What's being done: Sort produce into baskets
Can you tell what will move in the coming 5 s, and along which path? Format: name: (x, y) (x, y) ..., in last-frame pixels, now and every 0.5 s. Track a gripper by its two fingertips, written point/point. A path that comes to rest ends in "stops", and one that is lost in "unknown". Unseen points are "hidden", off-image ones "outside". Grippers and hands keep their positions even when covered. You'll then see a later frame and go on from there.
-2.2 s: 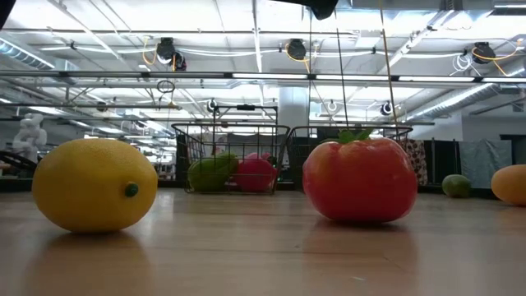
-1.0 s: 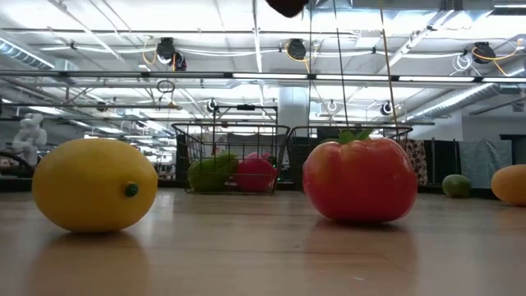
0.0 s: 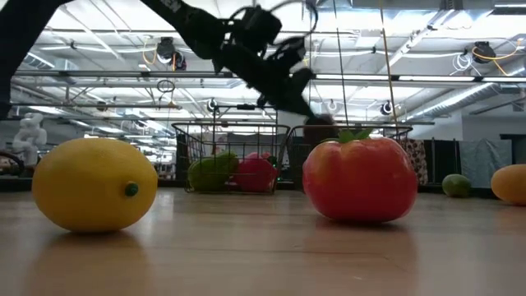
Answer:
robot's left gripper: (312, 111)/(312, 111) (303, 119)/(307, 118) (307, 84)/(312, 80) (215, 53)/(212, 48) (163, 82)/(151, 78) (168, 82)/(158, 78) (170, 81)/(160, 76) (170, 81)/(160, 76) (184, 73)/(175, 68) (190, 70)/(181, 65) (192, 68)/(183, 63)
robot's right gripper: outside outside outside outside/(337, 17) (355, 62)/(335, 83) (335, 128)/(319, 122) (343, 148)/(335, 141) (375, 111)/(363, 103) (401, 133)/(381, 116) (391, 147)/(373, 129) (379, 143)/(368, 132)

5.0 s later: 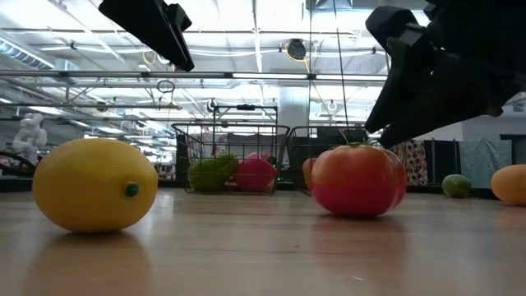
red tomato: (358, 180) (354, 179) (350, 167) (344, 112) (340, 75) (346, 114) (351, 149) (355, 173) (360, 178) stops
robot's left gripper: (192, 68)/(183, 63) (192, 69)/(184, 63) (192, 68)/(183, 63) (176, 77)/(165, 72) (167, 74)/(154, 69) (158, 100)/(144, 98) (159, 101)/(146, 98) (160, 100)/(147, 97) (147, 101)/(126, 91) (142, 54)/(68, 9) (135, 140)/(2, 120)
robot's right gripper: (379, 143)/(368, 132) (366, 147)/(360, 142) (344, 120)/(344, 120) (322, 57)/(322, 57) (341, 46)/(341, 46) (343, 102)/(343, 102) (348, 132)/(348, 132) (348, 139)/(349, 136) (337, 90)/(342, 89) (333, 37)/(332, 44) (332, 43)/(331, 49)

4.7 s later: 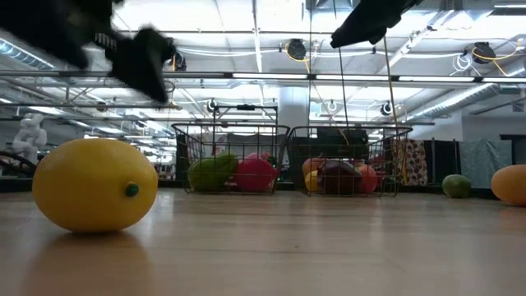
dark red apple: (339, 178) (339, 178) (339, 178) (339, 178) (339, 178) (339, 178) (348, 178) (357, 178) stops
yellow lemon: (95, 185) (95, 185) (141, 184) (260, 115) (314, 69) (324, 99) (321, 151) (319, 178) stops
robot's left gripper: (164, 96)/(82, 60) (151, 157)/(37, 157) (170, 197)/(98, 209) (260, 134)/(235, 148) (320, 67)/(326, 71) (321, 101)/(330, 102) (320, 123)/(332, 125) (290, 72)/(301, 61) (219, 62)/(213, 51) (206, 51)/(201, 41) (207, 51)/(203, 41)
robot's right gripper: (331, 40)/(330, 46) (331, 43)/(330, 49) (332, 42)/(330, 48) (325, 29)/(324, 35) outside outside outside outside (422, 109)/(424, 112) (501, 154)/(507, 148) (499, 179)/(511, 165)

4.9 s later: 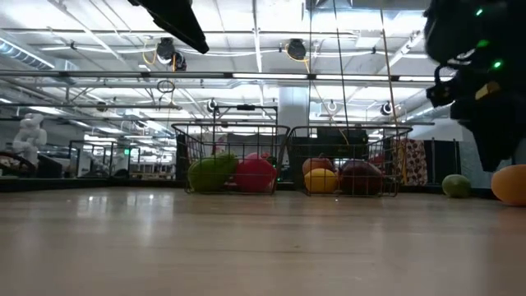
orange fruit: (516, 185) (519, 185) (520, 185) (460, 173) (351, 108) (341, 124) (339, 136) hidden hidden hidden hidden
robot's left gripper: (207, 51)/(203, 40) (207, 51)/(202, 41) (218, 42)/(214, 29) (217, 42)/(214, 29) (217, 42)/(214, 29) (210, 47)/(206, 36) (212, 47)/(207, 38) (213, 47)/(209, 39) (213, 47)/(209, 38) (234, 22)/(235, 3) (242, 27)/(245, 15)
robot's right gripper: (492, 172)/(506, 160) outside outside (466, 198)/(463, 189) (322, 90)/(326, 90) (319, 109)/(329, 101) (325, 139)/(337, 135) (324, 142)/(339, 138) (362, 95)/(375, 96) (424, 135)/(446, 126) (431, 145)/(460, 137)

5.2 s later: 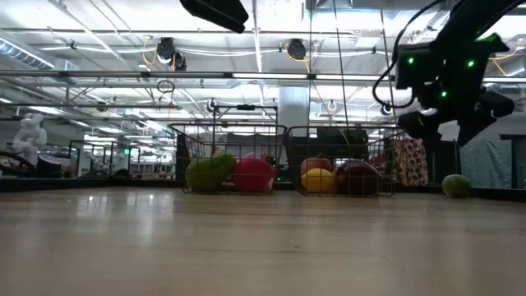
dark red apple: (358, 178) (358, 178) (358, 178) (358, 178) (358, 178) (357, 178) (357, 178) (356, 178) (356, 178) (350, 178) (344, 178)
yellow lemon: (318, 181) (318, 181) (319, 181) (319, 181) (320, 181) (319, 181) (316, 181) (316, 181) (316, 181) (310, 181) (304, 180)
green lime: (456, 186) (456, 186) (462, 186) (462, 186) (460, 186) (454, 186) (449, 184) (445, 173) (413, 184) (404, 184) (394, 184)
black wire basket: (228, 158) (227, 158) (227, 158) (227, 158) (227, 158) (227, 158) (225, 158) (225, 158) (225, 158) (219, 158) (213, 157)
bronze wire basket: (347, 160) (346, 160) (346, 160) (346, 160) (346, 160) (346, 160) (345, 160) (345, 160) (345, 160) (339, 160) (332, 160)
green pear: (209, 173) (208, 173) (208, 173) (208, 173) (208, 173) (208, 173) (207, 173) (207, 173) (207, 173) (201, 173) (195, 173)
red pomegranate: (253, 173) (252, 173) (251, 173) (251, 173) (251, 173) (251, 173) (251, 173) (251, 173) (251, 173) (245, 173) (239, 173)
red-orange apple: (316, 173) (316, 173) (316, 173) (316, 173) (316, 173) (316, 173) (316, 173) (316, 173) (316, 173) (311, 172) (305, 172)
robot's left gripper: (243, 29)/(246, 19) (244, 31)/(246, 20) (244, 31)/(246, 20) (241, 34)/(243, 24) (241, 34)/(242, 24) (241, 35)/(242, 24) (231, 44)/(231, 36) (230, 45)/(229, 38) (229, 47)/(229, 39) (229, 46)/(229, 38) (258, 34)/(265, 28)
robot's right gripper: (430, 155)/(459, 146) (447, 172)/(480, 164) (441, 181)/(472, 173) (441, 186)/(471, 178) (444, 187)/(469, 180) (447, 184)/(463, 180) (450, 180)/(467, 177) (429, 140)/(444, 139) (424, 164)/(442, 164) (413, 168)/(439, 168) (400, 159)/(426, 159)

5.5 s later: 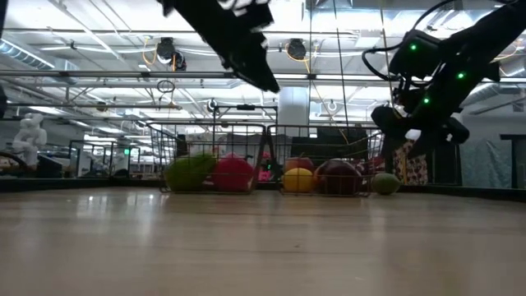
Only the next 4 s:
dark red apple: (338, 178) (331, 177) (332, 177) (331, 177) (326, 176) (315, 176) (298, 177) stops
yellow lemon: (298, 180) (291, 180) (293, 181) (292, 181) (286, 180) (276, 180) (263, 180) stops
black wire basket: (206, 157) (198, 157) (198, 157) (195, 157) (188, 156) (178, 156) (165, 156) stops
bronze wire basket: (325, 160) (316, 160) (319, 160) (317, 159) (308, 157) (297, 158) (284, 157) stops
green pear: (189, 173) (180, 173) (180, 173) (177, 172) (170, 172) (159, 172) (144, 172) stops
red pomegranate: (233, 173) (224, 173) (224, 173) (221, 173) (214, 173) (202, 173) (187, 173) stops
red-orange apple: (299, 172) (293, 172) (293, 172) (293, 172) (292, 171) (288, 171) hidden hidden hidden
robot's left gripper: (267, 86)/(277, 88) (272, 106)/(280, 113) (271, 114)/(277, 118) (266, 126)/(271, 134) (255, 128)/(260, 137) (248, 130)/(251, 139) (243, 133)/(246, 143) stops
robot's right gripper: (385, 161)/(408, 161) (371, 156)/(392, 158) (384, 142)/(406, 145) (387, 163)/(409, 162) (372, 169)/(395, 172) (363, 172)/(385, 177) (366, 175)/(390, 178) (370, 184)/(397, 185) (364, 185)/(387, 186)

